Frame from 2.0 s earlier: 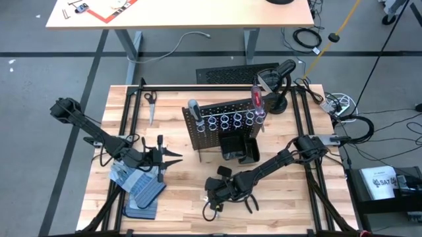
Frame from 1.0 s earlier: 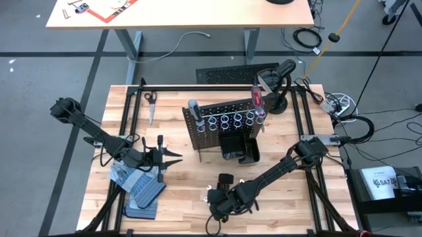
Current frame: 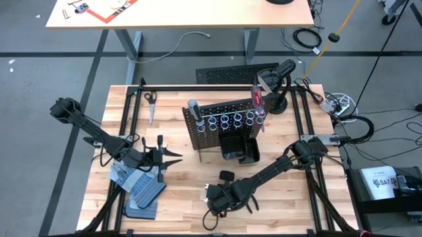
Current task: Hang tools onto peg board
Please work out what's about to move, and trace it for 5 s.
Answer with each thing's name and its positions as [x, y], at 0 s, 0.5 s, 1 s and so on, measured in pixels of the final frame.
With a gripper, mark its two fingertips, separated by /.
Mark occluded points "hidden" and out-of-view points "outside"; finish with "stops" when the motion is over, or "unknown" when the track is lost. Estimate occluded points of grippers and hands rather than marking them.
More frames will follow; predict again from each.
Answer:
large silver wrench: hidden hidden [205, 188] [212, 172] [214, 145] [213, 127] [215, 115] [217, 117] [215, 113] [214, 110] [211, 112]
robot's right gripper: [218, 191]/[218, 191] [216, 190]/[216, 190] [206, 189]/[206, 189] [209, 172]/[209, 172] [215, 144]/[215, 144] [209, 116]/[209, 116] [213, 114]/[213, 114] [216, 116]/[216, 116] [214, 113]/[214, 113] [211, 111]/[211, 111] [212, 110]/[212, 110]

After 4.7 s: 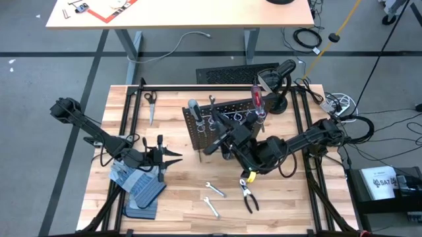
large silver wrench: [213, 109] [210, 114] stops
robot's right gripper: [213, 110]/[213, 110] [210, 110]/[210, 110] [208, 111]/[208, 111] [214, 119]/[214, 119] [210, 136]/[215, 130] [209, 140]/[215, 132] [209, 154]/[216, 144] [215, 128]/[220, 119] [216, 134]/[219, 127] [218, 125]/[220, 120] [217, 119]/[218, 117]

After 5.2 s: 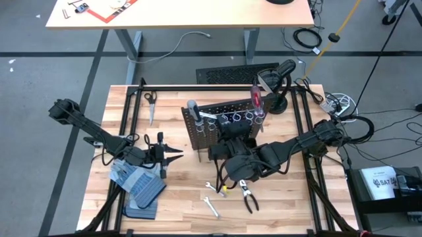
large silver wrench: [208, 116] [208, 120] [208, 119] [208, 118] [209, 118] [209, 118] [213, 119] [215, 122] [209, 140] [197, 202] [168, 211]
small silver wrench: [216, 190] [216, 190] [216, 190] [216, 190] [216, 190] [216, 190] [216, 190] [216, 190] [218, 191] [228, 196] [232, 201]
robot's right gripper: [218, 118]/[218, 117] [218, 122]/[218, 122] [218, 121]/[218, 121] [219, 121]/[220, 120] [221, 121]/[221, 121] [221, 121]/[222, 120] [221, 122]/[222, 121] [222, 121]/[223, 121] [216, 121]/[216, 121] [217, 135]/[217, 135] [222, 190]/[222, 190]

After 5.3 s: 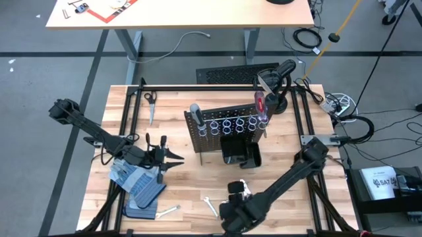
robot's right gripper: [231, 207]/[230, 201] [236, 197]/[234, 190] [236, 196]/[235, 194] [234, 197]/[234, 197] [226, 199]/[226, 199] [218, 213]/[218, 212] outside outside outside outside outside

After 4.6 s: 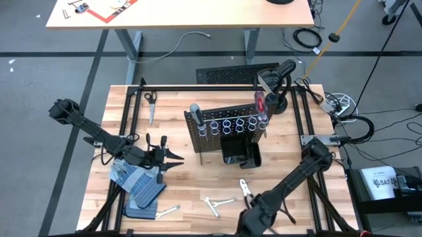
robot's left gripper: [184, 160]/[184, 164] [184, 160]/[184, 164] [184, 160]/[184, 164] [184, 160]/[184, 164] [179, 180]/[177, 184] [172, 186]/[169, 190] [171, 184]/[168, 188] [175, 181]/[172, 185] [178, 179]/[176, 183] [179, 176]/[177, 181] [181, 172]/[179, 177]
robot's right gripper: outside outside outside outside/[188, 232] outside/[187, 230] [182, 224]/[182, 208] [173, 198]/[176, 183] [172, 195]/[174, 180] [173, 194]/[175, 180] [173, 195]/[175, 180] [173, 199]/[174, 185]

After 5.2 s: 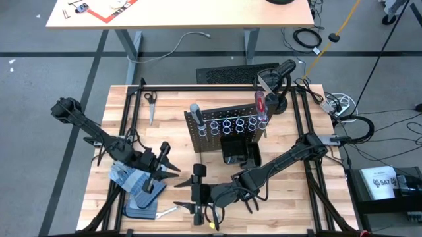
small silver wrench: hidden hidden hidden [224, 202] [224, 202] [223, 202] [214, 204] hidden hidden hidden hidden
medium silver wrench: [212, 207] hidden [212, 207] [212, 207] [212, 207] [212, 207] [205, 213] stops
robot's right gripper: [173, 200]/[174, 186] [189, 211]/[188, 198] [224, 202]/[224, 192] [232, 203]/[231, 195] [233, 201]/[232, 197] [232, 200]/[232, 200] [223, 204]/[222, 200] [216, 203]/[214, 195] [216, 199]/[216, 194] [215, 197]/[215, 197] [212, 199]/[212, 199]

